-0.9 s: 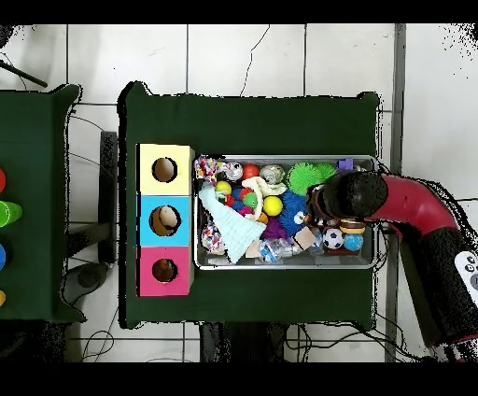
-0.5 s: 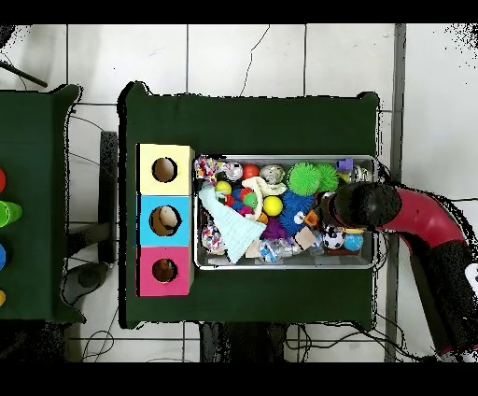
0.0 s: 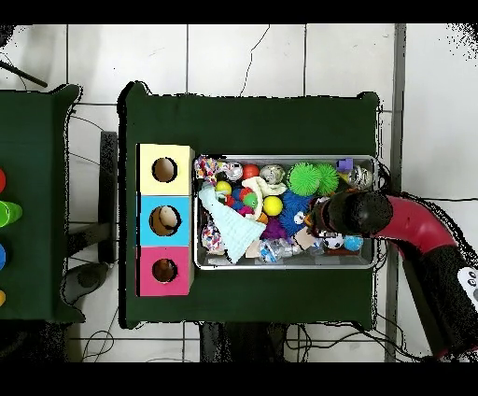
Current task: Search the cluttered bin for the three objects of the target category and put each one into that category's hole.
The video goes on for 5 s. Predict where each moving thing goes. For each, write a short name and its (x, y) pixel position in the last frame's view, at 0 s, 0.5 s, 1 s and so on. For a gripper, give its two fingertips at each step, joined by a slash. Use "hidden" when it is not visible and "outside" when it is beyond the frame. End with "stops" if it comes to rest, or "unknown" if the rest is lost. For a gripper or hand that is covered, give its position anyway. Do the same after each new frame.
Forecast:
yellow ball: (273, 205) (273, 205) (273, 205) (272, 204) (270, 203) (267, 201) hidden (266, 204) (266, 204) (265, 203) (264, 208)
gripper: (310, 227)/(309, 213) (303, 230)/(301, 216) (298, 225)/(297, 211) (288, 215)/(287, 201) (282, 211)/(281, 197) (270, 207)/(267, 194) (263, 209)/(261, 196) (264, 209)/(263, 196) (264, 208)/(264, 195) (266, 204)/(267, 199) (266, 205)/(266, 200)

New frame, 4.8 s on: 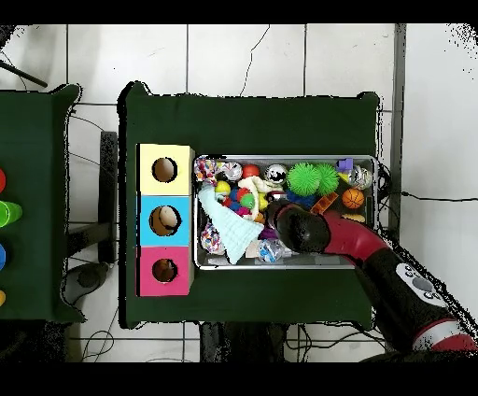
yellow ball: (265, 202) (263, 213) (268, 227) (264, 220) (252, 200) (246, 160) (252, 141) (276, 139) (282, 142) (281, 155) (282, 164)
gripper: (266, 204)/(267, 198) (265, 214)/(266, 208) (273, 230)/(273, 224) (271, 221)/(271, 215) (256, 202)/(256, 196) (251, 165)/(253, 159) (260, 142)/(264, 137) (287, 141)/(291, 136) (292, 141)/(297, 137) (289, 159)/(293, 154) (301, 169)/(304, 163)

